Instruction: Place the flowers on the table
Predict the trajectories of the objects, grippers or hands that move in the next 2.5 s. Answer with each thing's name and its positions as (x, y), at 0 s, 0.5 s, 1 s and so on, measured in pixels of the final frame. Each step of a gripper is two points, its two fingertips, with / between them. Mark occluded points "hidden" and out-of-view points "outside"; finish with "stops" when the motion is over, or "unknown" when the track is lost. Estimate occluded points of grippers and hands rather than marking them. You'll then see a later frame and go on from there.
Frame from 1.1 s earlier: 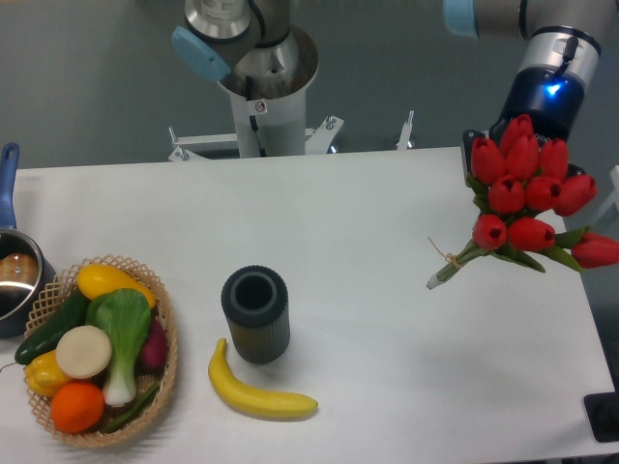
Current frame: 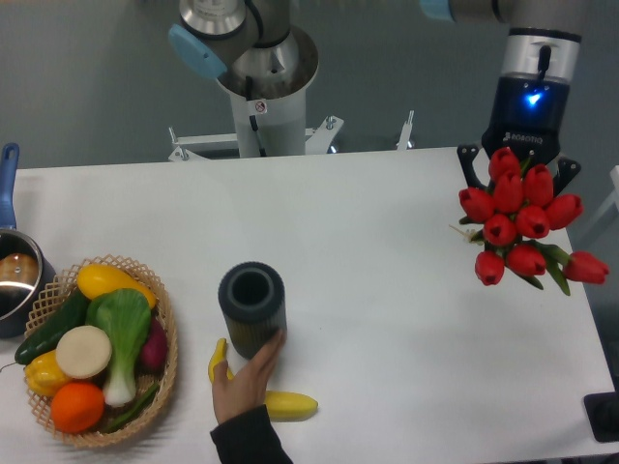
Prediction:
red tulip bouquet: (522, 222) (503, 268) (474, 319) (452, 353) (447, 364) (442, 374)
dark ribbed vase: (252, 310) (239, 299) (235, 296) stops
robot gripper: (504, 218)/(521, 220) (492, 250)/(509, 252) (470, 289)/(485, 291) (455, 313)/(479, 319) (457, 312)/(502, 324) (466, 305)/(530, 324)

